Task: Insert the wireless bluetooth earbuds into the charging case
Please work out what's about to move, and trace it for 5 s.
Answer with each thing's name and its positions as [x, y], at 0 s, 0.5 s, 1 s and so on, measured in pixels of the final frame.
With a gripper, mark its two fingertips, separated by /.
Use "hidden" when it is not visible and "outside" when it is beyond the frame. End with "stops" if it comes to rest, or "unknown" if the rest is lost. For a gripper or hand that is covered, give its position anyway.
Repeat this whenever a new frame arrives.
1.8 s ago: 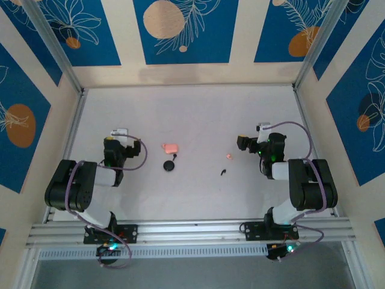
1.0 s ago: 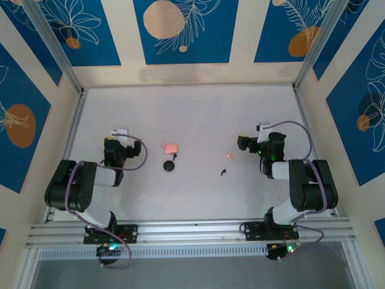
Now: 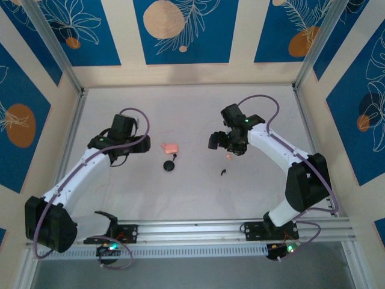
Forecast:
black round charging case: [169, 166] [169, 166] [169, 166] [169, 166] [169, 166] [175, 164] [182, 163] [188, 164] [192, 165] stops
robot's left gripper: [131, 143]/[146, 142] [154, 157]/[169, 158] [162, 159]/[176, 161] [164, 164]/[177, 167] [163, 166]/[175, 169] [165, 167]/[174, 169] [173, 158]/[180, 163] [191, 160]/[194, 167] [195, 160]/[197, 168] stops
robot's right gripper: [214, 147]/[232, 150] [213, 146]/[229, 152] [212, 146]/[227, 152] [214, 143]/[229, 149] [215, 141]/[230, 148] [217, 143]/[232, 150] [221, 144]/[232, 152] [214, 149]/[221, 153] [200, 159]/[205, 161] [194, 161]/[198, 162] [195, 162]/[197, 162]

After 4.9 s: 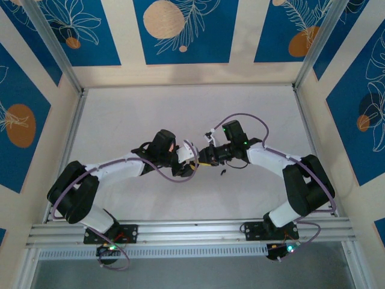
black round charging case: [193, 165] [196, 165] [199, 165] [199, 165] [195, 166] [200, 162] [201, 160] [201, 160] [198, 163] stops
robot's left gripper: [194, 159]/[197, 169] [191, 151]/[195, 166] [192, 157]/[192, 168] [193, 161]/[192, 171] [193, 166]/[192, 170] [197, 163]/[197, 166] [200, 159]/[200, 162] [199, 159]/[198, 169] [195, 162]/[194, 172] [195, 163]/[195, 170] [196, 163]/[195, 168]
robot's right gripper: [195, 161]/[197, 162] [201, 156]/[202, 155] [203, 164]/[204, 161] [199, 167]/[199, 165] [198, 168]/[197, 165] [207, 172]/[208, 161] [204, 168]/[205, 158] [204, 162]/[205, 159] [202, 167]/[202, 164] stops

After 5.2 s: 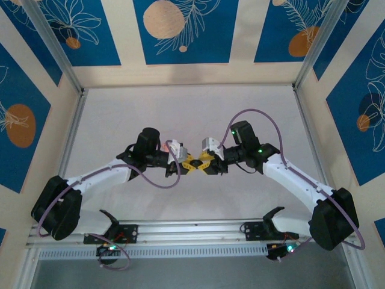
black round charging case: [196, 164] [197, 162] [197, 161] [196, 160] [194, 160] [193, 160] [193, 160] [192, 161] [192, 161] [194, 158] [197, 155]
black earbud: [223, 172] [223, 172] [223, 172] [223, 172] [223, 172] [223, 172] [223, 172] [223, 172] [222, 171] [215, 163] [206, 154]
robot's left gripper: [196, 164]/[195, 168] [195, 163]/[195, 167] [196, 163]/[195, 166] [194, 162]/[194, 165] [192, 162]/[192, 166] [192, 162]/[193, 165] [192, 162]/[192, 165] [191, 162]/[192, 166] [191, 163]/[192, 166] [194, 162]/[195, 165] [196, 157]/[197, 160]
robot's right gripper: [199, 168]/[199, 160] [200, 161]/[201, 152] [203, 157]/[204, 148] [206, 151]/[209, 143] [222, 151]/[228, 153] [224, 167]/[230, 170] [222, 170]/[228, 172] [222, 169]/[226, 171] [222, 168]/[225, 169] [219, 157]/[222, 158] [207, 149]/[210, 149]

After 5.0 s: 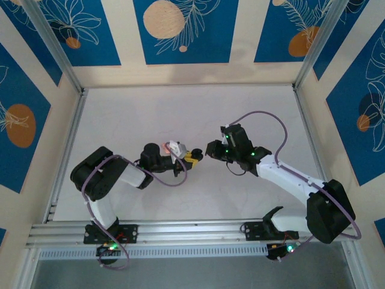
black round charging case: [197, 155] [197, 152] [197, 151] [197, 151] [197, 151] [196, 152] [190, 150] [169, 138] [157, 136] [154, 138] [153, 138]
black earbud: [206, 154] [202, 153] hidden hidden hidden hidden [198, 154] hidden hidden hidden hidden
robot's left gripper: [196, 157]/[197, 160] [197, 155]/[198, 158] [197, 154]/[198, 156] [197, 154]/[198, 156] [197, 153]/[198, 156] [197, 153]/[198, 156] [193, 153]/[194, 156] [169, 141]/[171, 142] [155, 141]/[158, 142] [153, 144]/[156, 145] [152, 142]/[155, 143]
robot's right gripper: [208, 149]/[210, 149] [203, 147]/[205, 147] [201, 147]/[203, 147] [200, 147]/[203, 147] [198, 150]/[203, 149] [202, 145]/[210, 144] [207, 147]/[215, 148] [200, 145]/[209, 148] [180, 152]/[187, 154] [174, 155]/[180, 156] [174, 156]/[179, 157]

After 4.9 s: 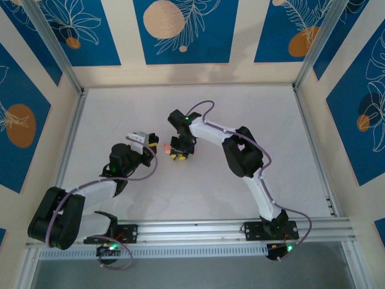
black round charging case: [153, 138] [153, 138] [156, 140] [159, 140] [159, 140] [159, 140] [159, 140] [162, 142] [176, 152] [188, 157] [190, 158]
black earbud: [174, 157] [175, 158] [194, 171] [199, 175] [199, 175] [199, 175] [200, 175] [201, 175] [206, 167] hidden hidden
robot's left gripper: [152, 142]/[155, 143] [152, 141]/[155, 143] [156, 143]/[159, 144] [159, 143]/[161, 145] [159, 143]/[162, 144] [159, 143]/[162, 144] [159, 143]/[162, 144] [161, 145]/[163, 146] [177, 154]/[178, 156] [187, 161]/[188, 164] [190, 161]/[191, 164]
robot's right gripper: [174, 157]/[179, 158] [176, 156]/[179, 157] [194, 169]/[197, 170] [197, 170]/[204, 169] [198, 166]/[204, 167] [196, 171]/[203, 171] [197, 173]/[203, 174] [199, 173]/[203, 174] [205, 165]/[209, 166] [206, 153]/[210, 153] [196, 152]/[200, 150]

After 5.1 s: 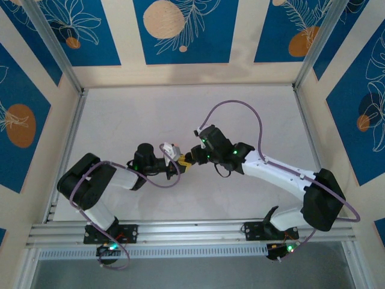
robot's right gripper: [194, 152]/[198, 150] [189, 154]/[193, 153] [187, 155]/[191, 153] [186, 155]/[189, 153] [185, 157]/[188, 155] [184, 159]/[190, 156] [184, 159]/[194, 155] [192, 151]/[201, 149] [194, 156]/[201, 154] [203, 153]/[210, 154] [200, 160]/[208, 164]

